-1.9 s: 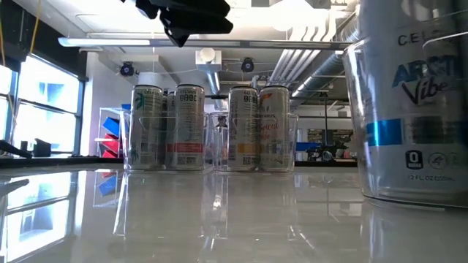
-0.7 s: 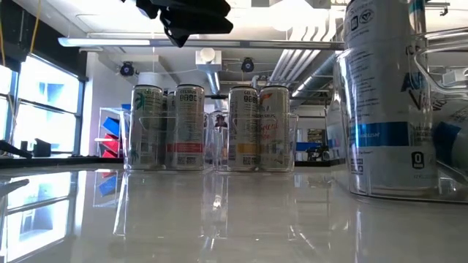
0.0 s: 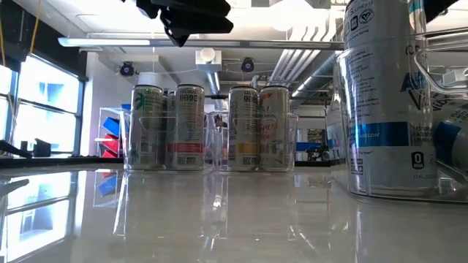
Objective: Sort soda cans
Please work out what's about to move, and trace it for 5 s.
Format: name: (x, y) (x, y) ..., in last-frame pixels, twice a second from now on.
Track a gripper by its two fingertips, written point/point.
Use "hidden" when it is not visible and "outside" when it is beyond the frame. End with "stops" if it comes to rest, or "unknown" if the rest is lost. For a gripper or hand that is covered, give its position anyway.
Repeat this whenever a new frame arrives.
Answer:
clear plastic bin: (413, 124) (413, 124) (418, 124) (425, 133) (430, 139) stops
white can with blue stripe: (390, 91) (390, 91) (396, 89) (439, 88) hidden hidden hidden hidden hidden hidden hidden
white can with blue stripe: (348, 139) (348, 139) (352, 139) (397, 148) (426, 154) (423, 154) (422, 154) stops
robot's left gripper: (233, 27)/(230, 12) (232, 26)/(229, 11) (232, 26)/(229, 11) (232, 26)/(229, 11) (232, 26)/(230, 11) (233, 24)/(230, 9) (236, 20)/(233, 4) (241, 15)/outside (239, 18)/(237, 3) (244, 32)/(245, 19) (245, 34)/(245, 21)
robot's right gripper: (387, 45)/(382, 50) (366, 104)/(366, 104) (396, 51)/(396, 51) outside outside outside outside (424, 24)/(424, 24) outside/(445, 100) outside/(423, 129) outside/(420, 158)

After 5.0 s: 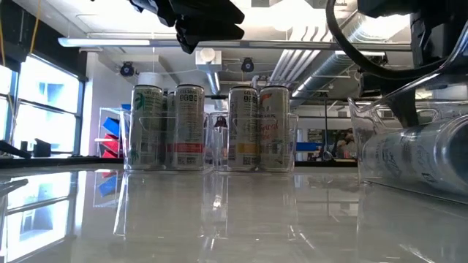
clear plastic bin: (429, 139) (425, 139) (421, 139) (416, 139) stops
white can with blue stripe: hidden hidden hidden hidden (394, 76) (385, 66) (381, 72) (395, 103) hidden hidden hidden
white can with blue stripe: (418, 154) (415, 154) (412, 154) (407, 154) (404, 154) (404, 154) (404, 154) (406, 154) stops
robot's left gripper: (245, 35)/(245, 21) (244, 35)/(244, 22) (244, 35)/(244, 22) (245, 34)/(245, 20) (266, 38)/(270, 23) (346, 47)/outside (368, 61)/(387, 10) (364, 71)/(379, 18) (349, 77)/(368, 37) (339, 91)/(359, 53) (316, 98)/(335, 68)
robot's right gripper: outside/(419, 160) outside/(424, 170) outside/(423, 156) (433, 101)/(393, 96) (399, 59)/(371, 49) (397, 52)/(370, 40) (394, 51)/(369, 39) (396, 48)/(375, 37) (429, 55)/(406, 50) (451, 45)/(402, 52) outside/(425, 120)

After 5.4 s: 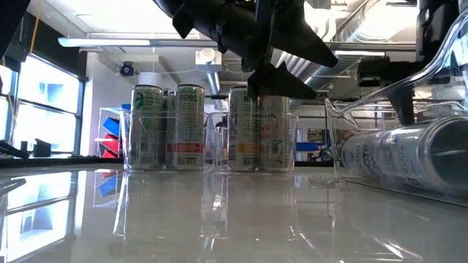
clear plastic bin: (414, 139) (414, 139) (414, 139) (414, 139) (414, 139) (413, 138) (408, 137) (402, 137) stops
white can with blue stripe: hidden hidden hidden hidden hidden (467, 86) (461, 88) (451, 89) (448, 89) stops
white can with blue stripe: hidden hidden hidden hidden hidden hidden hidden (385, 90) (375, 83) (361, 72) (362, 74)
white can with blue stripe: (408, 154) (403, 154) (406, 154) (409, 154) (407, 154) (401, 155) (395, 155) (382, 154) (377, 154) stops
robot's left gripper: (317, 96)/(336, 66) (323, 89)/(342, 56) (323, 89)/(342, 56) (322, 90)/(341, 58) (320, 93)/(339, 61) (320, 92)/(339, 60) (321, 92)/(340, 59) (322, 90)/(341, 57) (350, 58)/(372, 16) (343, 82)/(364, 45) (341, 89)/(359, 56)
robot's right gripper: outside/(413, 151) outside/(408, 170) outside/(416, 169) (444, 131)/(405, 125) (454, 133)/(413, 130) (457, 177)/(396, 167) (435, 166)/(394, 159) (404, 104)/(370, 94) (370, 68)/(347, 52) (371, 60)/(349, 43) (375, 61)/(353, 44)

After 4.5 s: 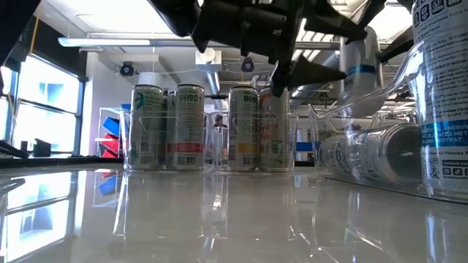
white can with blue stripe: (361, 72) (362, 74) (365, 71) (357, 65) (354, 59) (355, 56) (354, 50) (354, 47) (355, 47) (359, 48) (398, 56)
robot's left gripper: (344, 81)/(365, 44) (342, 86)/(361, 51) (339, 88)/(361, 58) (348, 91)/(371, 59) (354, 82)/(371, 54) (355, 77)/(371, 53) (355, 67)/(371, 45) (355, 66)/(370, 44) (355, 65)/(371, 44) (345, 82)/(366, 57) (315, 84)/(339, 62)
robot's right gripper: (370, 61)/(348, 44) (374, 60)/(352, 43) (374, 60)/(354, 45) (364, 53)/(347, 36) (366, 53)/(348, 35) (389, 42)/(356, 19) (406, 11)/(402, 22) (376, 11)/(373, 38) (351, 4)/(348, 36) (350, 4)/(347, 26) (395, 7)/(387, 32)

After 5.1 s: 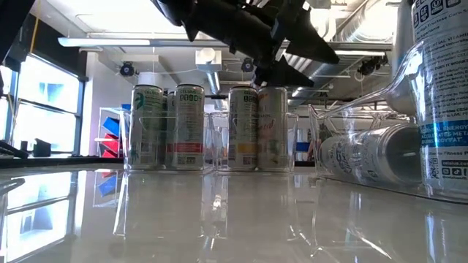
white can with blue stripe: (377, 154) (377, 154) (377, 154) (382, 154) (380, 154) (378, 154) (377, 154) (378, 154) (385, 154) (388, 154) (382, 154)
robot's left gripper: (315, 85)/(339, 64) (311, 74)/(336, 49) (297, 27)/outside (270, 15)/outside (199, 41)/(219, 26) (189, 45)/(207, 26) (188, 42)/(206, 23) stops
robot's right gripper: (407, 3)/(395, 30) (446, 59)/(419, 72) (466, 34)/(424, 66) outside/(361, 17) (372, 98)/(323, 91) (385, 125)/(333, 125) (362, 80)/(309, 79) (390, 123)/(337, 125) (375, 115)/(324, 115) (369, 114)/(320, 112) (377, 151)/(330, 148)

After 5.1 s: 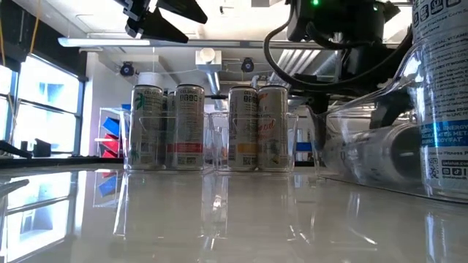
white can with blue stripe: (380, 153) (370, 127) (359, 101) (334, 59) (303, 20) (297, 20) (292, 21) (286, 21) (282, 19) (283, 13) (284, 6)
robot's left gripper: (189, 39)/(208, 21) (190, 38)/(208, 19) (191, 37)/(209, 18) (204, 27)/outside (268, 25)/outside (297, 32)/outside (306, 34)/outside (303, 44)/(309, 11) (298, 29)/(303, 5) (300, 5)/outside (300, 5)/outside
robot's right gripper: (374, 158)/(327, 153) (378, 175)/(344, 172) (369, 129)/(336, 127) (340, 64)/(314, 56) (318, 18)/outside (310, 18)/outside (307, 19)/outside (319, 32)/(294, 2) (357, 32)/(342, 13) outside outside

